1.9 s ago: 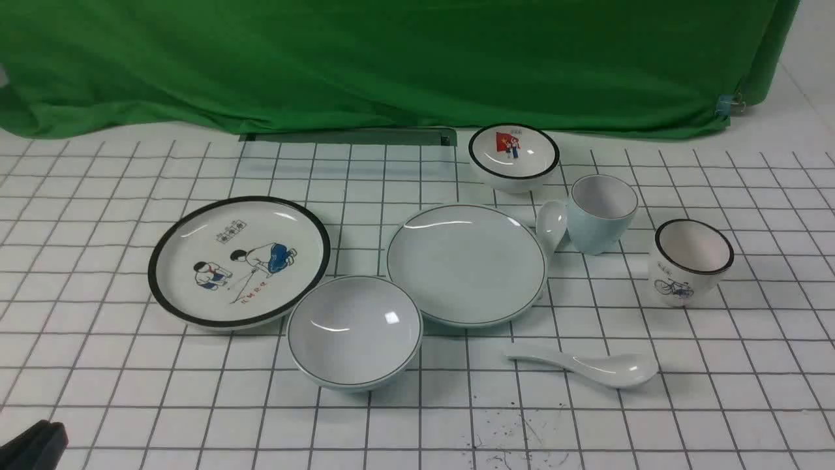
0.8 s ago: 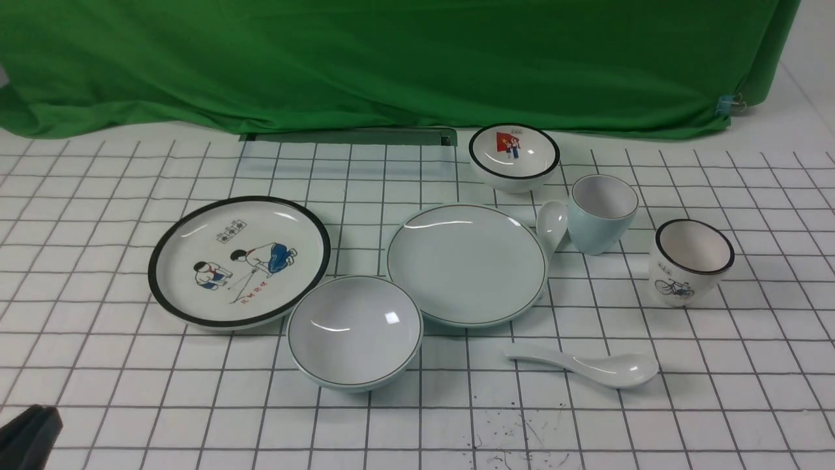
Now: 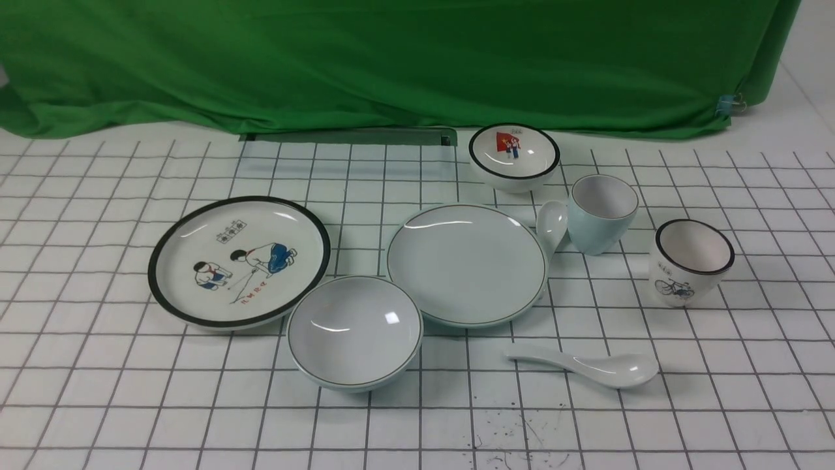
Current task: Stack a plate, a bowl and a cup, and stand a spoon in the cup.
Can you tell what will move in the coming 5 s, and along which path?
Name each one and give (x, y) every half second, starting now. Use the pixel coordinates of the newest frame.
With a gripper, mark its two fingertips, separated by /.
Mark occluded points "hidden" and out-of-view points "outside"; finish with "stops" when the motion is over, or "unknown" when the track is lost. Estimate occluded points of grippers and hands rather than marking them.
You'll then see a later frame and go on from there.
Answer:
plain pale blue bowl: (355, 333) (355, 333) (354, 334) (362, 319) (424, 246) (462, 245) (467, 253) stops
pale blue cup: (601, 213) (601, 213) (601, 213) (601, 213) (601, 213) (601, 213) (601, 213) (601, 213) (601, 213) (598, 213) (517, 183)
robot's left gripper: outside (93, 123)/(94, 123) (268, 323)/(287, 326) (298, 330)/(317, 332) (374, 212)/(377, 212) (421, 230)/(423, 230) (405, 217)/(438, 221) (316, 2)/(333, 6) (185, 309)/(185, 309) (124, 360)/(124, 360) (141, 309)/(141, 309)
robot's right gripper: outside outside (698, 385)/(699, 384) (670, 396)/(672, 395) (668, 393)/(670, 391) (667, 393)/(671, 391) (665, 399)/(682, 387) (680, 182)/(723, 171) (617, 197)/(654, 187) (620, 189)/(625, 187) (581, 116)/(586, 115)

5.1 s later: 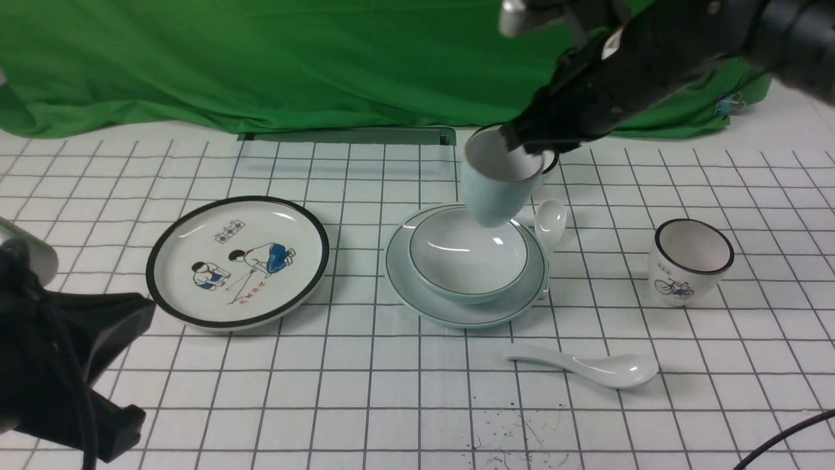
pale blue cup: (501, 178) (471, 239) stops
large white ceramic spoon: (586, 367) (586, 367) (586, 367) (586, 367) (585, 369) (560, 268) (492, 133) (467, 170) (465, 200) stops
robot's right gripper: (529, 142)/(534, 141) (490, 207)/(494, 205) (494, 212)/(516, 197) (542, 344)/(560, 305) (534, 370)/(540, 353) (507, 233)/(515, 220) (474, 87)/(490, 84) (446, 137)/(461, 133) (450, 146)/(471, 137) (695, 47)/(696, 46) (787, 376)/(789, 374)

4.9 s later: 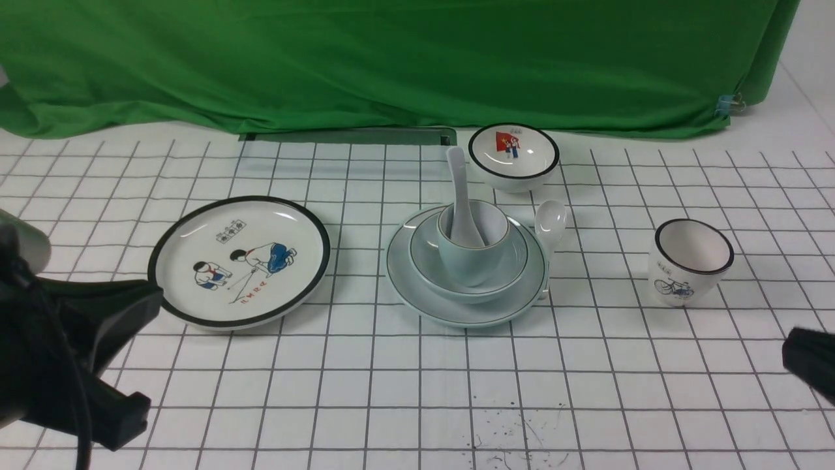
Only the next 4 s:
robot's left gripper: (150, 295)/(150, 295) (150, 295)/(150, 295) (149, 294)/(150, 295) (149, 294)/(150, 294) (150, 293)/(150, 294) outside (39, 431)/(40, 431) stops
robot's right gripper: (792, 340)/(793, 338) (780, 412)/(782, 409) outside outside outside outside outside stops

